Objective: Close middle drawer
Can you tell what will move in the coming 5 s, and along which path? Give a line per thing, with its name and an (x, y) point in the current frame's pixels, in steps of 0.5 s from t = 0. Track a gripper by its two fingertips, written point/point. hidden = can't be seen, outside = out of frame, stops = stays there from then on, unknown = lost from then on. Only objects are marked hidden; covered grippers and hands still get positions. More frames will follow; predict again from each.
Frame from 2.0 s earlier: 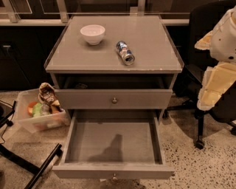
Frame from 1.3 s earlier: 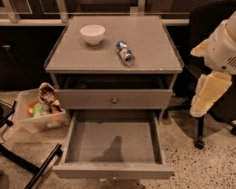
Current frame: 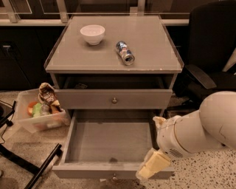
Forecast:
robot gripper: (154, 119)/(140, 177) (153, 128)/(139, 181) (152, 151)/(140, 188) (146, 166)/(138, 188) (141, 181)/(136, 188) (136, 181)/(134, 184) (136, 175)/(135, 178) (135, 174)/(134, 177) (134, 174)/(132, 177) (133, 173)/(132, 177) (132, 173)/(130, 176)

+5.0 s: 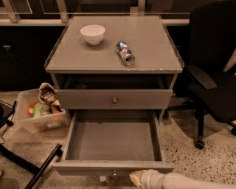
grey drawer with metal knob: (114, 142) (114, 142) (114, 141) (114, 139) (114, 138) (114, 137) (114, 135) (115, 126) (115, 124) (115, 123) (115, 121)
robot gripper: (132, 173)/(130, 176) (131, 171)/(129, 174) (130, 169)/(128, 172) (130, 167)/(128, 170) (130, 164)/(127, 167) (129, 161)/(125, 165) (128, 157)/(120, 164) (137, 148)/(116, 166) (140, 145)/(114, 167) (139, 144)/(115, 165) (136, 140)/(116, 156)

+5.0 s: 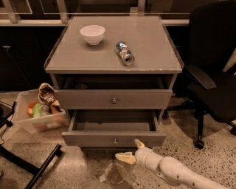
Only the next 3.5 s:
grey drawer with metal knob: (115, 121) (115, 120) (115, 118) (115, 116) (115, 114) (115, 112) stops
robot gripper: (136, 140)/(116, 156) (129, 136)/(119, 145) (123, 132)/(121, 134) (124, 129)/(122, 131) (121, 126)/(119, 128) (125, 124)/(114, 132) (129, 123)/(110, 137) (130, 123)/(110, 137)

